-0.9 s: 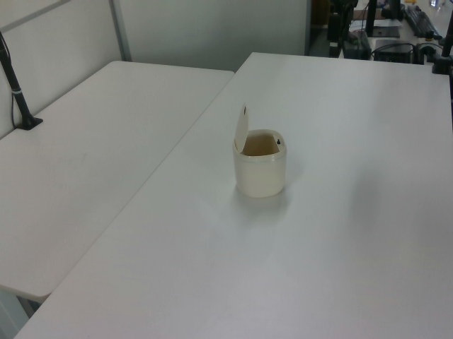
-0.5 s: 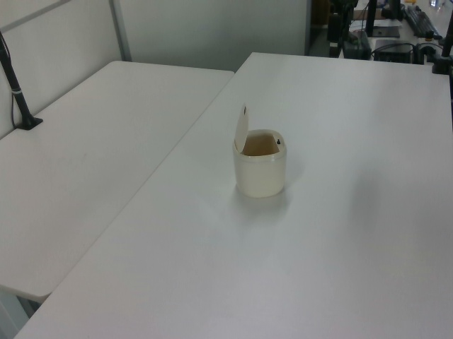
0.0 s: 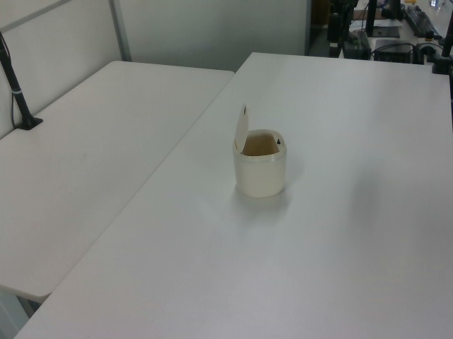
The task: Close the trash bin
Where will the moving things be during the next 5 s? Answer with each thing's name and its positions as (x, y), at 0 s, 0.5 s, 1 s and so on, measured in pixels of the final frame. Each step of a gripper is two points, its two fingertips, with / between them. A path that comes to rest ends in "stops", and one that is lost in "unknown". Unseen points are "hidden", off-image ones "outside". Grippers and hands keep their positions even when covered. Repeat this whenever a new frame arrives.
cream trash bin lid: (242, 130) (242, 130) (242, 130) (242, 130) (242, 130) (242, 130) (242, 130) (245, 131) (254, 135) (258, 140) (259, 143)
gripper: (343, 41)/(334, 56) (340, 49)/(336, 57) (336, 58)/(336, 58) (303, 66)/(303, 67) (258, 74)/(258, 74) (240, 88)/(240, 88) (238, 108)/(238, 108) (245, 114)/(245, 114) (260, 123)/(260, 123) (264, 137)/(264, 137) (265, 141)/(265, 141)

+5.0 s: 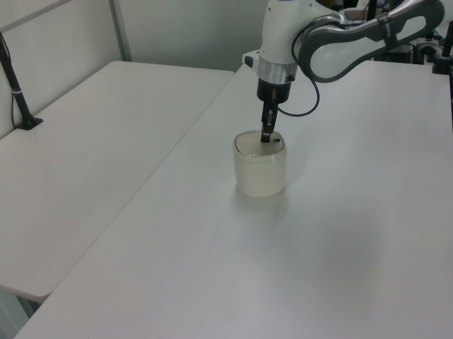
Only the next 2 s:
gripper: (265, 141)/(265, 141) (265, 140)/(265, 141) (289, 110)/(288, 110) (316, 72)/(316, 72) (335, 58)/(333, 60)

